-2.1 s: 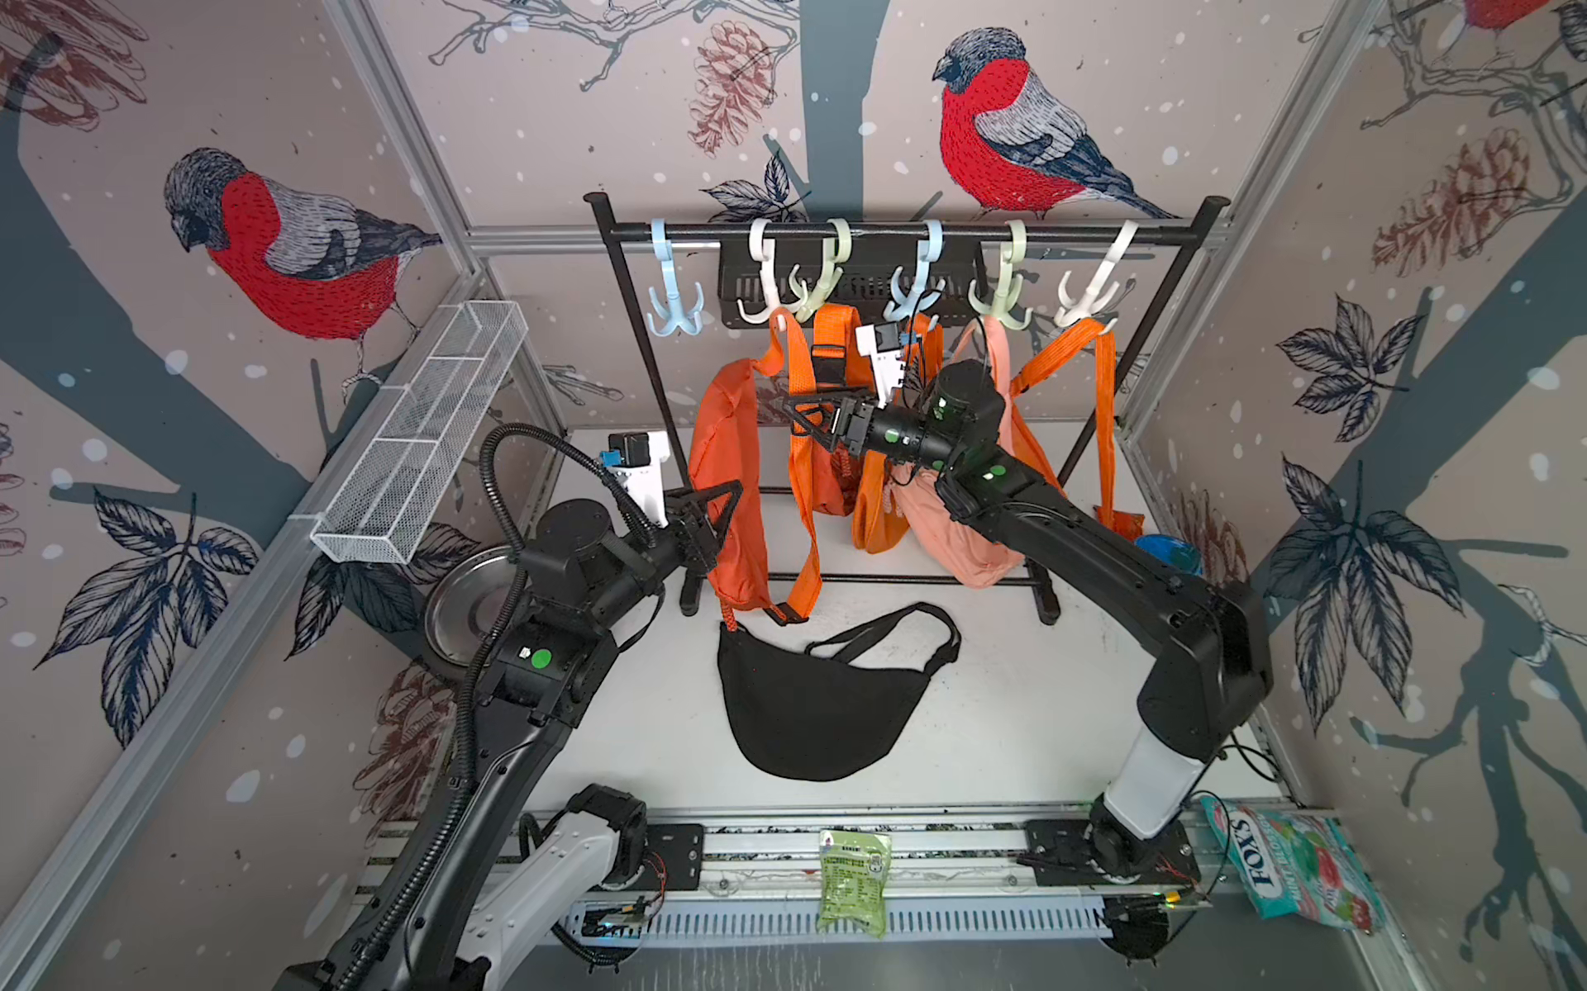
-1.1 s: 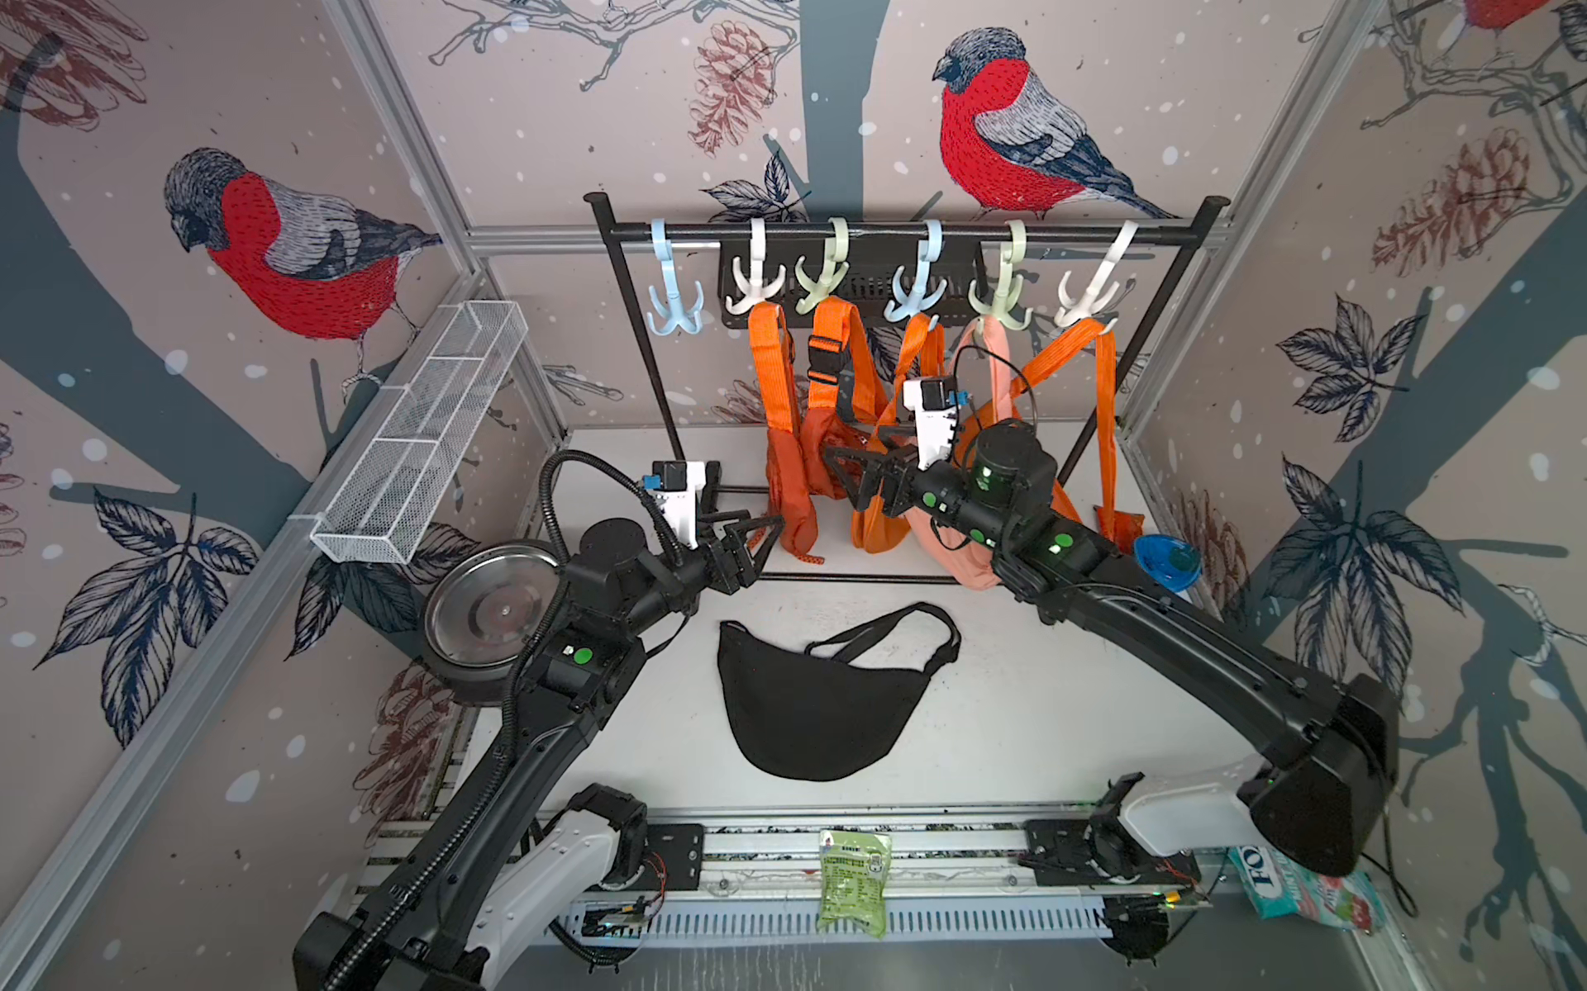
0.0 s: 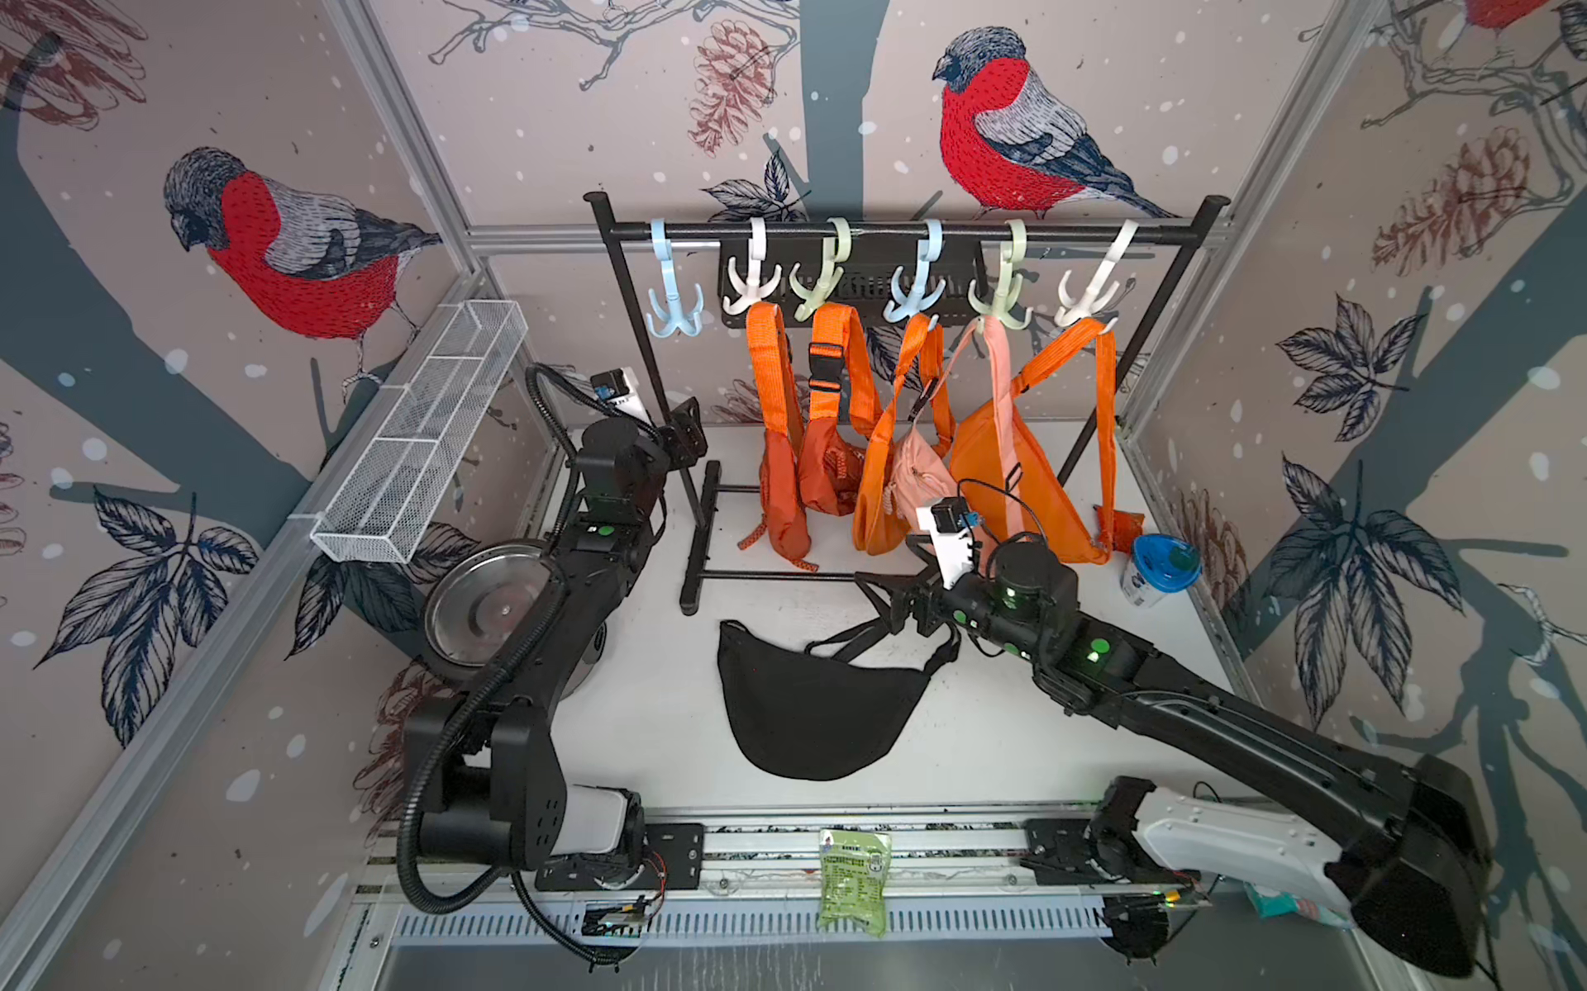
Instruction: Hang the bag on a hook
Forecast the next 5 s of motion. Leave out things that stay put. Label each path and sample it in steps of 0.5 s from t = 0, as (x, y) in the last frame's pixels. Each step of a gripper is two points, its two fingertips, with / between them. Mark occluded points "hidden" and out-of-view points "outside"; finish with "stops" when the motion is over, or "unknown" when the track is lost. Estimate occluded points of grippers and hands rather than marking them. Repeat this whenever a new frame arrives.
black sling bag: (826, 701) (826, 701) (826, 701) (826, 701) (826, 701) (826, 701) (848, 671) (850, 604) (873, 538) (895, 515) (898, 523)
robot's left gripper: (650, 412)/(695, 401) (656, 389)/(666, 388) (648, 407)/(657, 406) (643, 416)/(665, 413) (613, 440)/(664, 429) (601, 458)/(656, 448) (612, 461)/(667, 459) (670, 474)/(713, 476) (819, 510)/(854, 528) (902, 519)/(923, 531) (882, 527)/(886, 529)
robot's right gripper: (857, 576)/(905, 542) (875, 589)/(923, 554) (860, 618)/(905, 576) (814, 721)/(849, 659) (768, 792)/(793, 723) (766, 773)/(775, 751) (794, 712)/(796, 708) (832, 632)/(834, 629) (885, 580)/(887, 577) (873, 590)/(876, 586) (940, 585)/(984, 541)

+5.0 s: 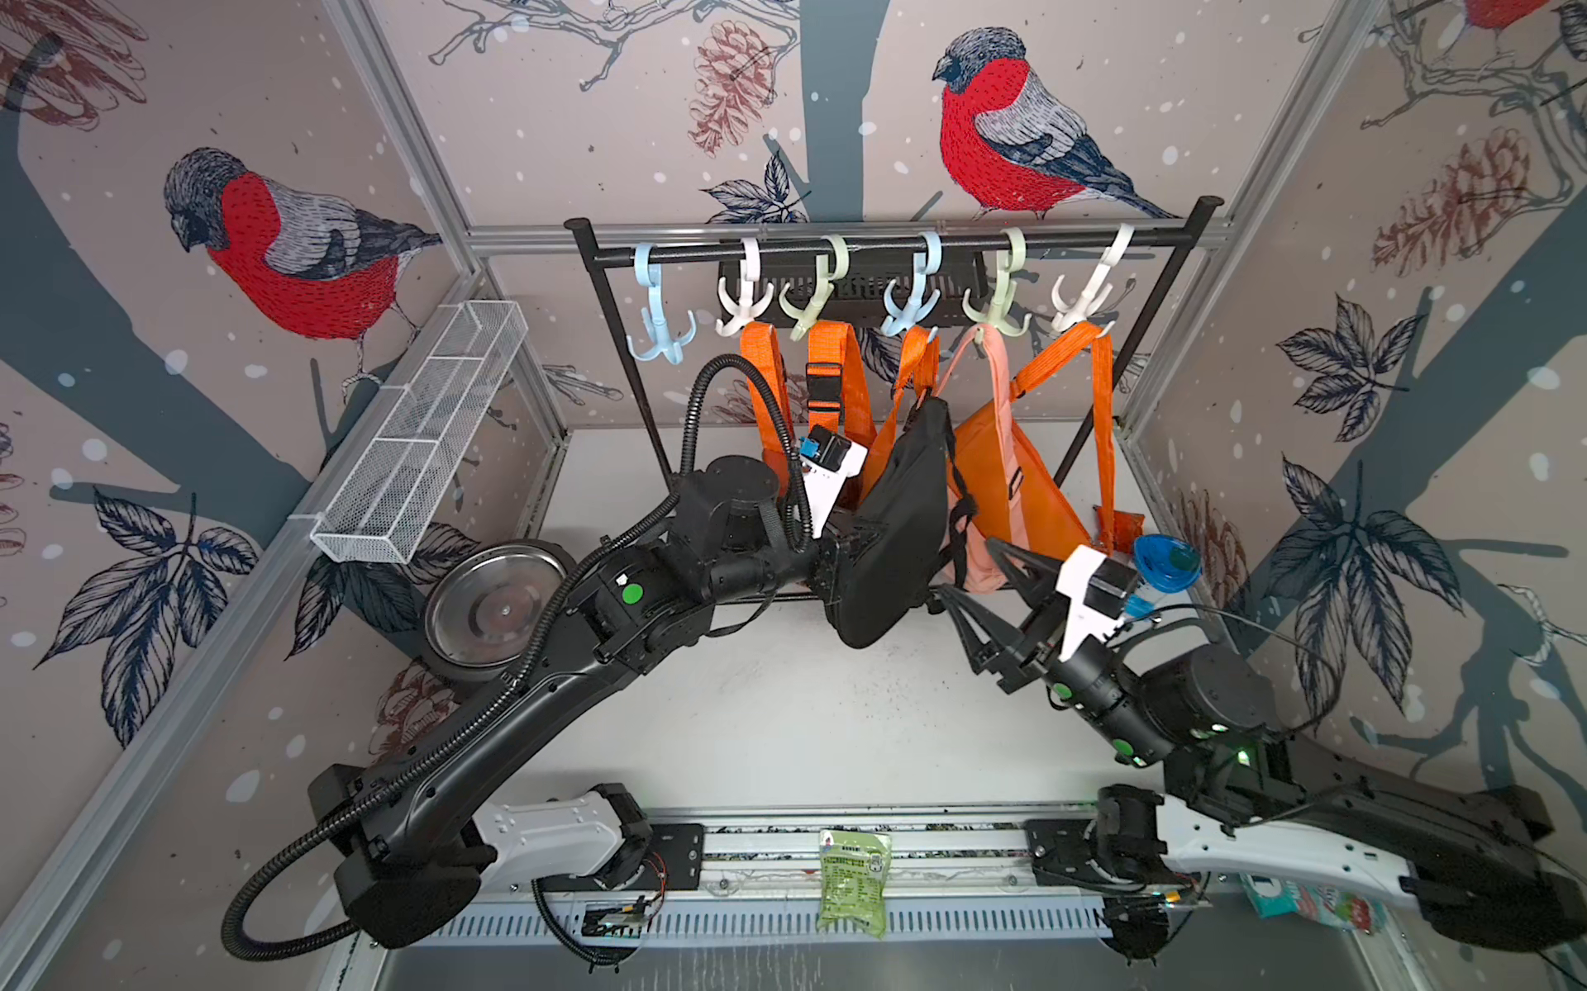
black sling bag: (898, 523) (862, 537) (838, 549) (824, 556) (804, 562) (754, 533) (704, 508) (672, 476) (673, 470) (678, 471) (692, 497)
robot's left gripper: (882, 527)/(886, 529) (842, 540)/(845, 543) (825, 556)/(828, 559) (816, 569)/(819, 572) (794, 583)/(798, 587) (732, 551)/(736, 553) (678, 523)/(683, 524) (651, 488)/(656, 489) (663, 471)/(667, 472) (655, 472)/(660, 472) (671, 501)/(675, 502)
robot's right gripper: (941, 585)/(984, 541) (971, 524)/(1033, 495) (902, 540)/(944, 502) (891, 505)/(903, 494) (920, 460)/(921, 459) (846, 413)/(848, 412) (745, 355)/(747, 353) (724, 363)/(726, 362) (723, 334)/(725, 333) (711, 346)/(716, 344) (699, 368)/(726, 354)

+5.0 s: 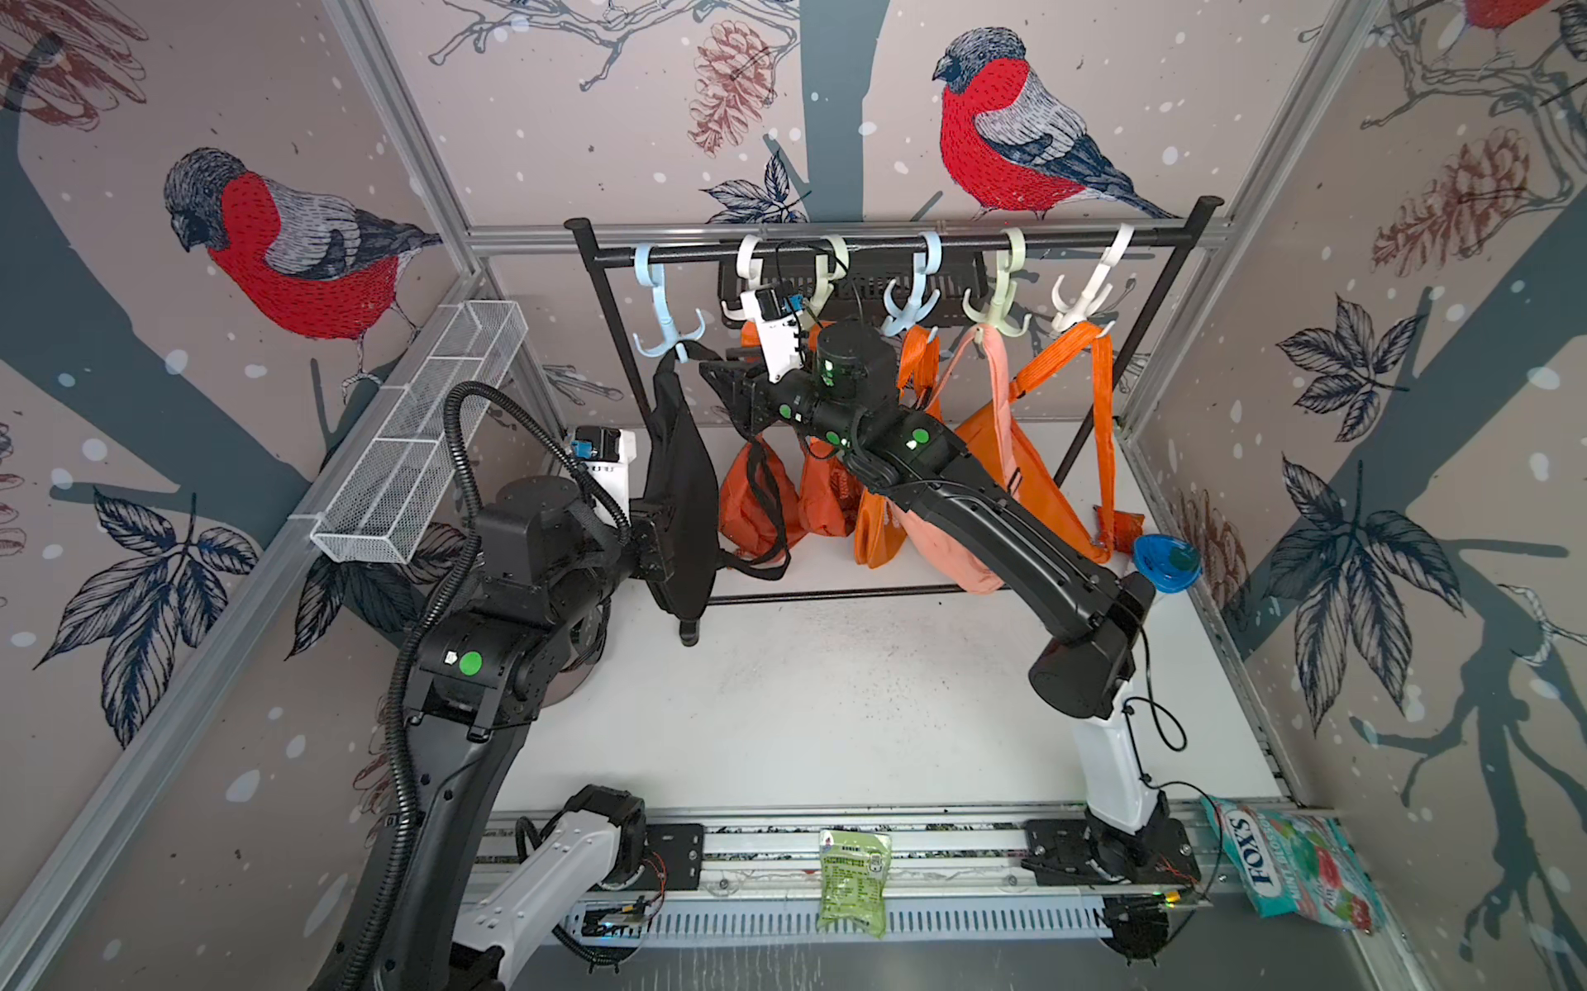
black sling bag: (692, 495) (697, 520) (712, 550) (702, 564) (696, 560) (701, 538) stops
robot's left gripper: (671, 501)/(675, 501) (680, 538)/(684, 538) (694, 571)/(698, 571) (677, 569)/(713, 569) (649, 541)/(708, 553) (747, 577)/(805, 609) (681, 583)/(749, 591) (607, 614)/(674, 595) (595, 638)/(660, 617) (560, 649)/(621, 611) (546, 648)/(605, 606)
robot's right gripper: (700, 367)/(724, 355) (690, 385)/(733, 362) (705, 403)/(757, 370) (769, 454)/(832, 415) (881, 506)/(944, 475) (937, 530)/(1006, 508) (1018, 570)/(1092, 572) (1045, 606)/(1118, 620) (1057, 609)/(1128, 628) (1090, 590)/(1159, 620) (1084, 578)/(1152, 606)

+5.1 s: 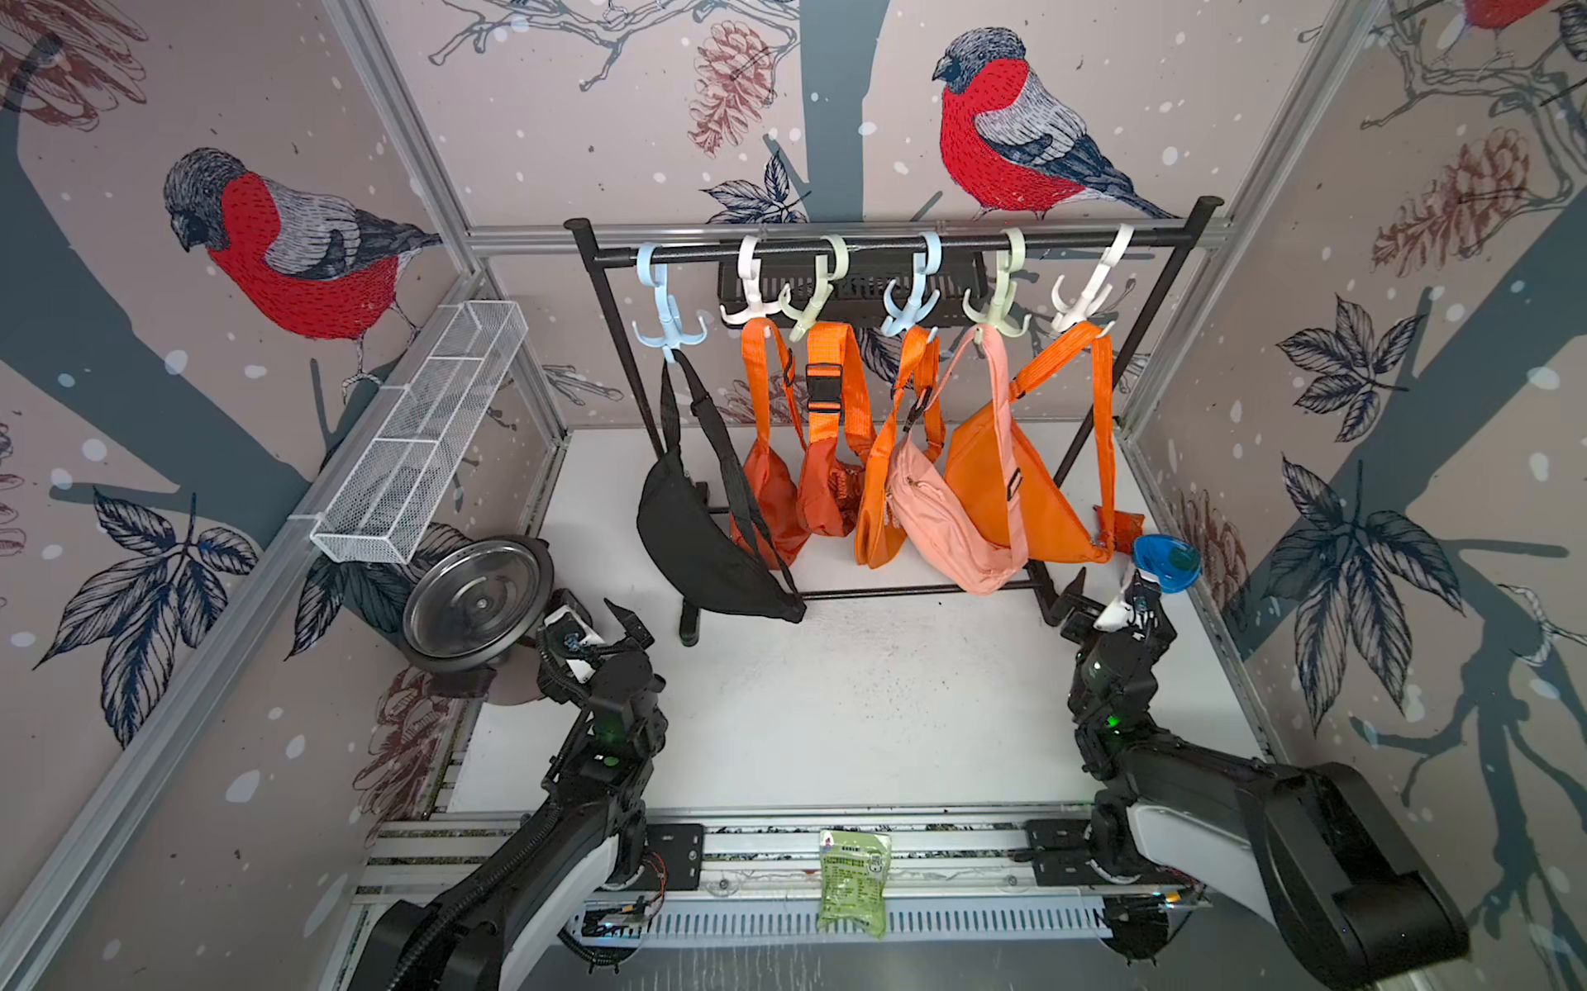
robot's left gripper: (546, 646)/(605, 603) (557, 624)/(617, 590) (575, 599)/(635, 574) (592, 585)/(651, 567) (609, 565)/(669, 555) stops
robot's right gripper: (1085, 572)/(1153, 600) (1095, 571)/(1162, 601) (1101, 568)/(1167, 600) (1076, 570)/(1144, 595) (1069, 544)/(1136, 563) stops

